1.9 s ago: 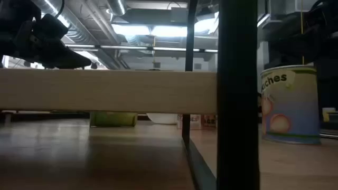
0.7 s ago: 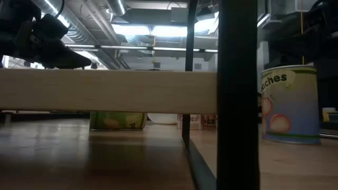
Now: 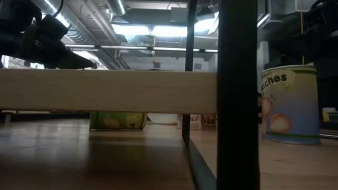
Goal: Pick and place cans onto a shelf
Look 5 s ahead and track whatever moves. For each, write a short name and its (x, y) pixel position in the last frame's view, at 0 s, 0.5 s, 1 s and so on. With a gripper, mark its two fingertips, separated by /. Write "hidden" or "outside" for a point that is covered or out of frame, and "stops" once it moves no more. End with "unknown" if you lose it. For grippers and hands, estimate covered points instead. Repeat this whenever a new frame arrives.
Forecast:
robot's right gripper: (271, 50)/(269, 52) (273, 35)/(267, 41) (276, 17)/(264, 32) (266, 19)/(266, 32) (259, 32)/(265, 40) (260, 62)/(269, 65) (262, 82)/(272, 83) (263, 92)/(272, 91) (265, 102)/(273, 99) (270, 101)/(271, 100) (264, 95)/(264, 95)

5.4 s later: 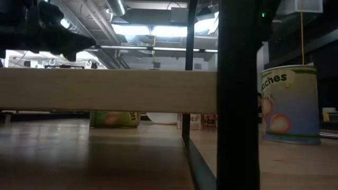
green oranges can: hidden (217, 65) (216, 67) (210, 58) (202, 46) (199, 41) (197, 37) (200, 37) (202, 39) (200, 43) (198, 47)
robot's left gripper: (95, 41)/(95, 40) (88, 5)/(86, 3) outside (159, 1)/outside outside (199, 14)/(197, 10) (195, 19)/(192, 14) (194, 18)/(192, 15) (193, 16)/(193, 16) (193, 20)/(193, 20) (190, 28)/(190, 28)
robot's right gripper: (241, 68)/(241, 68) (224, 49)/(224, 49) (222, 57)/(222, 57) (216, 43)/(216, 43) (215, 31)/(215, 31) (209, 23)/(209, 23) (205, 18)/(205, 18) (203, 17)/(203, 17) (203, 17)/(203, 17) (203, 17)/(203, 17) (203, 12)/(199, 17)

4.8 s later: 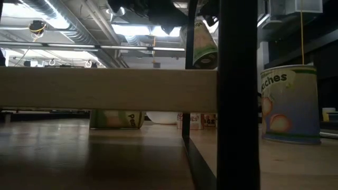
green oranges can: (200, 45) (188, 46) (130, 31) (41, 28) hidden hidden hidden hidden hidden (52, 93) (52, 99)
robot's left gripper: (192, 23)/(192, 23) (187, 26)/(187, 26) outside outside outside outside outside outside outside outside outside
robot's right gripper: (204, 15)/(201, 17) outside/(209, 7) outside outside stops

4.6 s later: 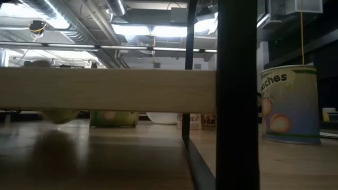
green oranges can: (52, 93) (52, 101) (52, 108) (48, 107) (34, 106) (21, 105) (13, 105) (11, 105) (10, 104) (7, 104) (1, 103)
green pears can: (114, 109) (119, 109) (123, 109) (126, 110) (127, 110) (128, 110) (125, 109) (123, 109) (122, 109) (124, 109) (126, 110)
robot's left gripper: outside outside (73, 37)/(71, 34) (85, 56)/(83, 52) (89, 74)/(87, 70) (72, 88)/(68, 84) (36, 99)/(32, 96) (39, 101)/(36, 98) (40, 101)/(39, 100) (23, 100)/(23, 97) (12, 101)/(12, 99)

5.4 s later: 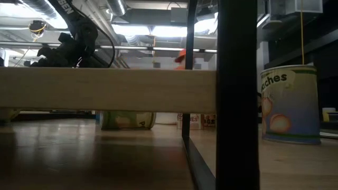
green oranges can: (0, 102) (18, 98) (35, 84) (38, 62) (16, 48) (0, 46) hidden hidden hidden hidden hidden
robot's left gripper: (14, 100)/(14, 100) (49, 93)/(49, 93) (73, 76)/(73, 76) (59, 38)/(59, 38) (16, 15)/(16, 15) outside outside outside outside outside outside

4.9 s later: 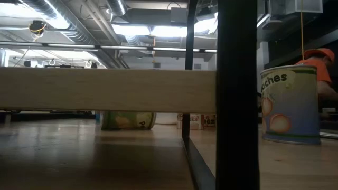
green pears can: (128, 110) (128, 110) (128, 110) (128, 110) (128, 110) (128, 110) (128, 110) (128, 110) (128, 110) (134, 110) (136, 110)
blue tomatoes can: (110, 104) (110, 104) (110, 104) (110, 104) (110, 104) (110, 104) (112, 104) (112, 101) (108, 83) (64, 52) (36, 41)
robot's left gripper: outside outside (92, 32)/(90, 31) (115, 55)/(114, 55) (116, 83)/(116, 84) (115, 89)/(115, 90) (115, 89)/(115, 89) (115, 89)/(115, 89) (109, 66)/(109, 66) (67, 29)/(67, 29) (42, 14)/(42, 14)

